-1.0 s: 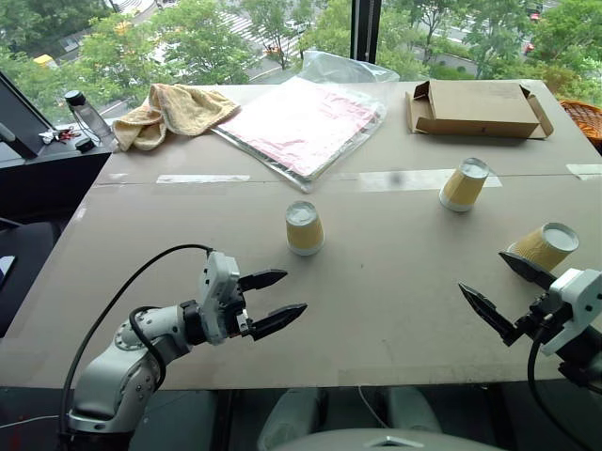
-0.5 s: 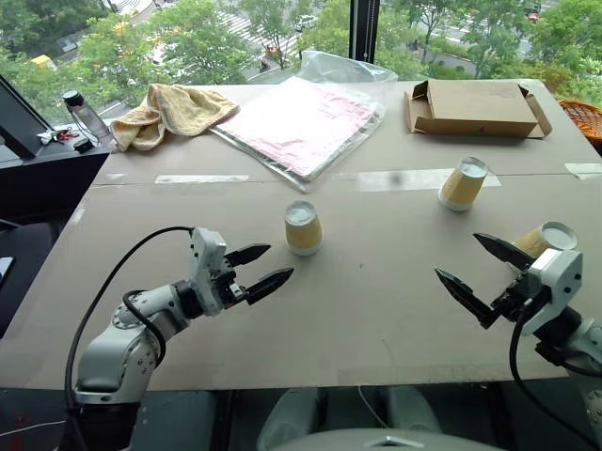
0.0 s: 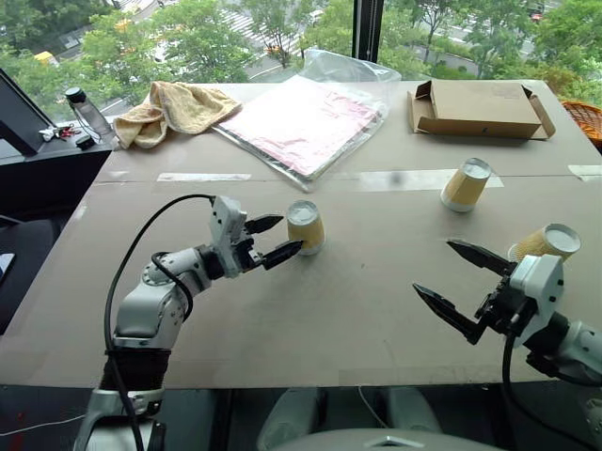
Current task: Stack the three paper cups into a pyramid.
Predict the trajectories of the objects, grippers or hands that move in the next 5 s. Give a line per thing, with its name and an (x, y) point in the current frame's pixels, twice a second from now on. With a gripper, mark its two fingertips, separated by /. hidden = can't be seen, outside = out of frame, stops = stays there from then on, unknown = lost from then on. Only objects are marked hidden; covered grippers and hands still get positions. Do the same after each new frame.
yellow paper cup: (304, 228) (319, 231) (358, 232) (353, 238) (353, 238) (350, 238) stops
yellow paper cup: (543, 250) (543, 250) (539, 249) (536, 248) (535, 248) (538, 247) (429, 241) (404, 241) (394, 240) (389, 239) (389, 238)
left gripper: (284, 217)/(305, 241) (311, 215)/(324, 228) (351, 215)/(365, 236) (316, 208)/(331, 237) (332, 241)/(336, 286) (343, 252)/(346, 303) (295, 224)/(309, 260) (262, 246)/(274, 284) (261, 252)/(270, 292) (264, 249)/(276, 289) (271, 244)/(284, 287)
right gripper: (412, 284)/(446, 241) (420, 295)/(457, 254) (426, 298)/(468, 261) (503, 247)/(567, 230) (522, 236)/(567, 232) (530, 236)/(564, 236) (420, 241)/(451, 222) (397, 244)/(420, 220) (388, 241)/(410, 218) (385, 236)/(409, 207) (409, 201)/(440, 172)

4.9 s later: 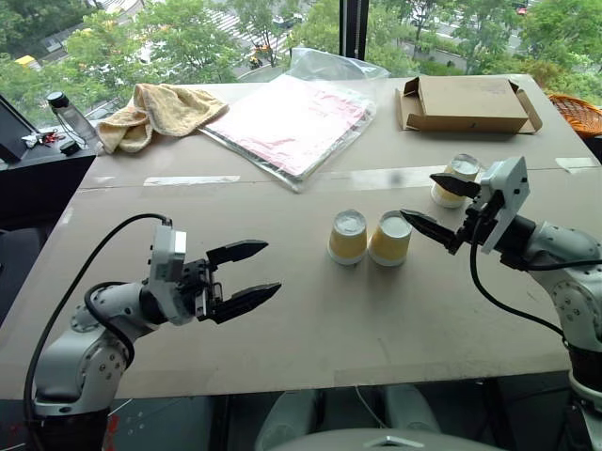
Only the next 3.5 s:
yellow paper cup: (455, 182) (451, 179) (450, 178) (450, 170) (387, 180) (376, 197) (375, 205) (379, 207)
left gripper: (269, 243)/(282, 285) (278, 248)/(292, 294) (265, 239)/(281, 282) (256, 236)/(273, 277) (247, 242)/(264, 279) (246, 243)/(263, 279) (248, 242)/(266, 278) (244, 231)/(261, 266)
right gripper: (399, 210)/(429, 176) (450, 165)/(483, 155) (441, 169)/(472, 157) (436, 164)/(467, 154) (372, 182)/(401, 156) (361, 203)/(388, 171) (358, 217)/(387, 175) (415, 245)/(442, 201)

